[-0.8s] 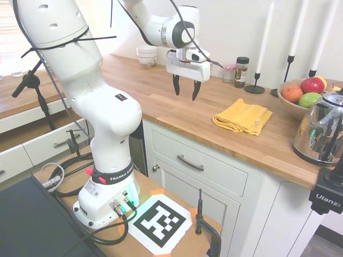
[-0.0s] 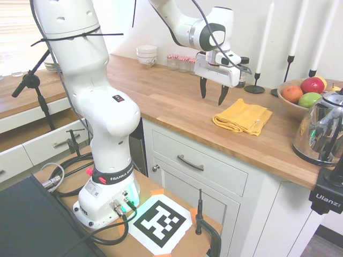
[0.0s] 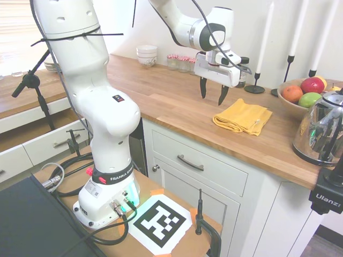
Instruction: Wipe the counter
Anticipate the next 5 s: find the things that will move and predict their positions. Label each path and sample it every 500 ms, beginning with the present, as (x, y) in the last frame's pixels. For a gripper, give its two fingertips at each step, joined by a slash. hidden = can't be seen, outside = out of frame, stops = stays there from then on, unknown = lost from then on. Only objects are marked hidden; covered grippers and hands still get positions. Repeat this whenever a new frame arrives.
yellow cloth: (243, 117) (243, 117) (243, 117) (242, 117) (240, 116) (237, 114) (236, 112) (237, 111) (221, 105) (206, 101) (190, 98)
gripper: (223, 103)/(209, 97) (244, 115)/(229, 107) (248, 122)/(233, 112) (247, 122)/(232, 113) (245, 121)/(230, 112) (237, 116)/(229, 111) (233, 112)/(231, 111) (233, 110)/(233, 110) (219, 105)/(218, 104) (183, 95)/(183, 95) (176, 94)/(176, 94)

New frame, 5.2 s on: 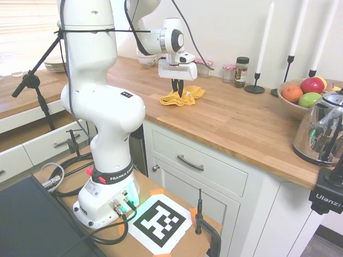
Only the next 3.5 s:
yellow cloth: (182, 96) (208, 103) (234, 111) (239, 113) (240, 113) (242, 116) (244, 118) (245, 119)
gripper: (181, 95)/(181, 94) (204, 101)/(204, 101) (233, 113)/(233, 112) (236, 114)/(235, 113) (238, 116)/(235, 114) (243, 119)/(234, 114) (248, 123)/(233, 113) (249, 121)/(233, 110)

